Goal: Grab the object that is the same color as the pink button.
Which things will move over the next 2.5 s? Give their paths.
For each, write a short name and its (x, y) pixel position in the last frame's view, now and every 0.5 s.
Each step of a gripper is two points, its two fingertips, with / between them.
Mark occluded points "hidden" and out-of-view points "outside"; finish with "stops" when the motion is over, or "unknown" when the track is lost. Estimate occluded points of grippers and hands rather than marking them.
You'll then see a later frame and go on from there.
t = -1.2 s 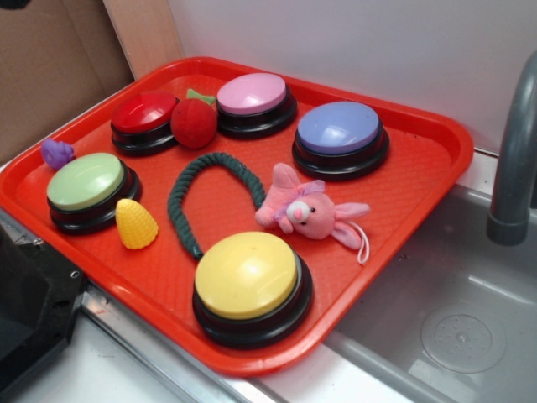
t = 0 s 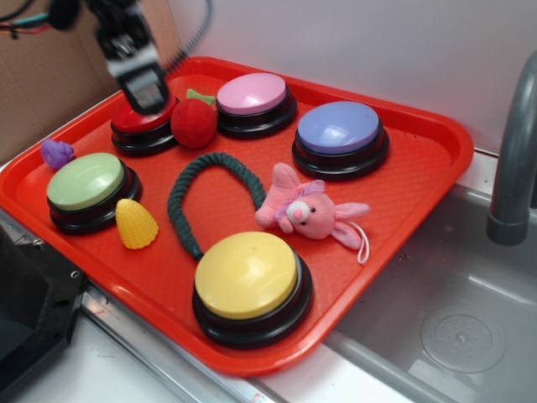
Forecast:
pink plush bunny: (305, 209) (305, 209) (309, 209) (313, 208) (304, 196) (285, 174)
robot's right gripper: (156, 67)/(166, 102) (245, 143)/(256, 183) (275, 185)/(290, 217) (291, 199)/(300, 220) (288, 206)/(295, 217) (233, 146)/(244, 154)

